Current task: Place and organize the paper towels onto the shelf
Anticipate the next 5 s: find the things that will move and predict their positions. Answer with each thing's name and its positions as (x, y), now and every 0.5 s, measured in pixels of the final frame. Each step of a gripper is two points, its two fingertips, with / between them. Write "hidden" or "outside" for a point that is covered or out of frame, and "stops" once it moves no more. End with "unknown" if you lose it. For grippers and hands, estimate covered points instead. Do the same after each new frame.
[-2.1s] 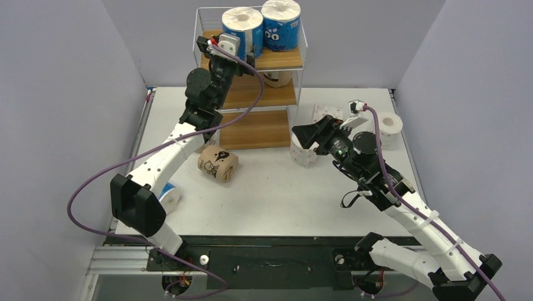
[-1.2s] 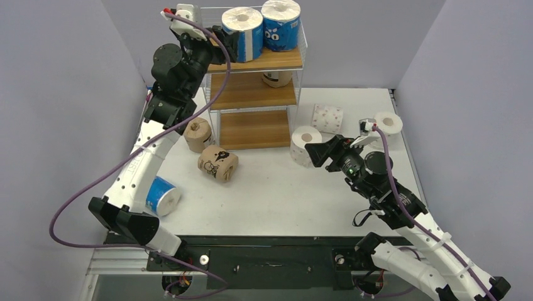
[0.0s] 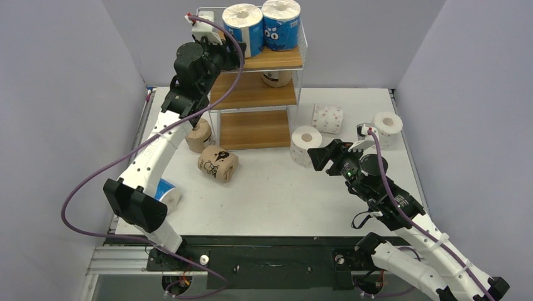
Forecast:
robot's left gripper: (230, 42)/(245, 43) (230, 39)/(245, 39) (231, 37)/(246, 37) (230, 37)/(250, 37) (216, 34)/(244, 37) (203, 85)/(228, 94) (205, 155)/(228, 155) (204, 175)/(226, 170) (195, 179)/(213, 166) (199, 184)/(216, 173) (205, 185)/(222, 175)
robot's right gripper: (309, 149)/(322, 150) (309, 152)/(323, 153) (310, 153)/(324, 154) (310, 153)/(324, 154) (312, 154)/(326, 155) (313, 158)/(329, 161) (311, 165)/(327, 170) (323, 161)/(337, 170) (315, 138)/(327, 148) (313, 138)/(323, 147) (308, 139)/(319, 146)

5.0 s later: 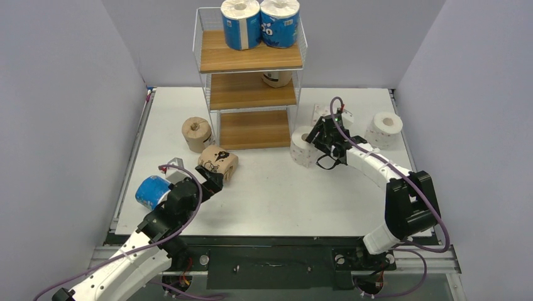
white dotted paper roll: (306, 146) (306, 146) (306, 149) (306, 159) (287, 167) (274, 152) (275, 141) (276, 134) stops
robot's left gripper: (205, 185)/(222, 175) (206, 185)/(223, 175) (208, 184)/(225, 175) (209, 183)/(226, 174) (220, 178)/(238, 168) (220, 175)/(237, 166) (216, 180)/(232, 171) (215, 182)/(231, 173) (215, 183)/(231, 173) (215, 184)/(232, 175) (218, 177)/(236, 169)
robot's right gripper: (308, 138)/(319, 146) (310, 141)/(317, 145) (311, 143)/(316, 146) (312, 155)/(318, 157) (292, 161)/(298, 162) (279, 145)/(285, 147) (281, 136)/(286, 138) (283, 128)/(288, 131) (282, 128)/(287, 131) (279, 126)/(290, 134) (290, 122)/(301, 130)

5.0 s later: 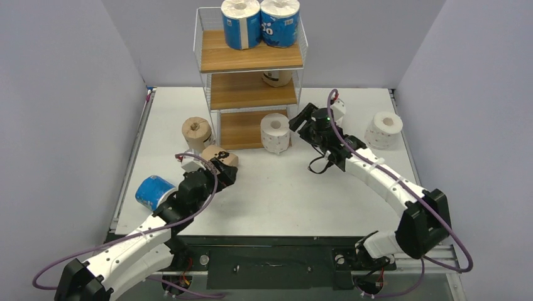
white dotted paper roll: (276, 133) (276, 133) (276, 133) (276, 131) (278, 127) (279, 123) stops
robot's left gripper: (219, 176)/(236, 168) (244, 163)/(262, 162) (263, 149)/(276, 150) (272, 141)/(280, 141) (273, 135)/(280, 134) (273, 130)/(280, 129) (274, 129)/(284, 128) (267, 142)/(280, 141) (235, 170)/(248, 169) (219, 181)/(232, 179) (217, 182)/(230, 180)
robot's right gripper: (290, 122)/(302, 130) (303, 157)/(313, 161) (312, 165)/(320, 167) (316, 167)/(324, 168) (319, 167)/(327, 169) (320, 167)/(328, 169) (320, 167)/(328, 170) (319, 165)/(327, 168) (294, 160)/(299, 161) (279, 148)/(281, 149) (278, 134)/(278, 134)

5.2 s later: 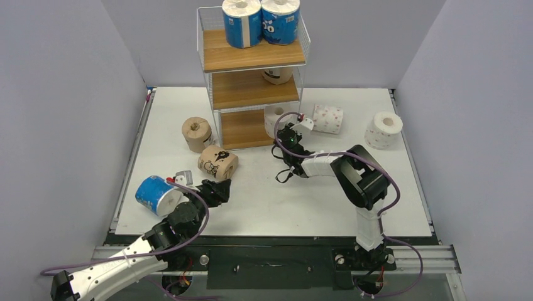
robot's right gripper: (278, 131)/(278, 131) (275, 129)/(275, 129) (275, 126)/(275, 126) (278, 133)/(281, 135) (318, 131)/(332, 141) (338, 120)/(349, 134) (336, 110)/(346, 123) (326, 114)/(335, 125) (332, 114)/(342, 126) (328, 113)/(338, 125) (323, 114)/(331, 124)

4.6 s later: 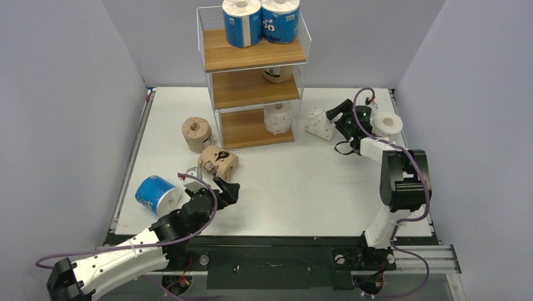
white dotted paper roll: (321, 124) (320, 123) (321, 129) (311, 148) (301, 167) (292, 184) (292, 188) (291, 192) stops
robot's left gripper: (220, 191)/(239, 185) (220, 190)/(238, 184) (220, 189)/(238, 183) (220, 189)/(238, 183) (221, 189)/(238, 183) (220, 190)/(237, 183) (219, 191)/(238, 185) (214, 180)/(233, 173) (222, 177)/(242, 175) (225, 178)/(245, 177) (226, 178)/(245, 178)
robot's right gripper: (327, 112)/(337, 125) (323, 114)/(329, 123) (327, 121)/(330, 126) (332, 127)/(339, 130) (292, 182)/(299, 178) (281, 190)/(287, 185) (275, 194)/(289, 183) (299, 159)/(317, 160) (290, 179)/(305, 180) (295, 183)/(306, 184) (296, 184)/(302, 184)

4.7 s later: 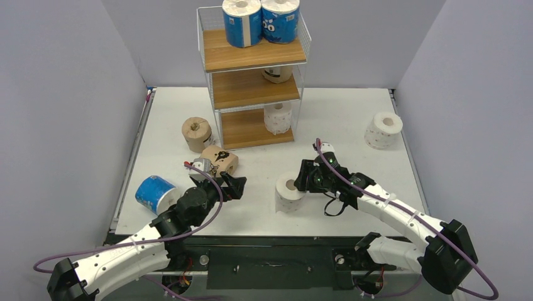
white dotted paper roll: (291, 194) (293, 194) (289, 171) (279, 155) (269, 142) (262, 131) (258, 126) stops
robot's left gripper: (226, 178)/(245, 178) (225, 178)/(245, 178) (223, 176)/(243, 175) (217, 174)/(236, 172) (209, 178)/(228, 174) stops
robot's right gripper: (295, 184)/(305, 185) (297, 184)/(303, 185) (295, 163)/(301, 164) (287, 148)/(293, 149) (276, 136)/(281, 139) (269, 125)/(274, 128) (266, 121)/(270, 124) (265, 119)/(270, 123) (265, 119)/(269, 122) (264, 120)/(272, 126) (268, 127)/(276, 133)

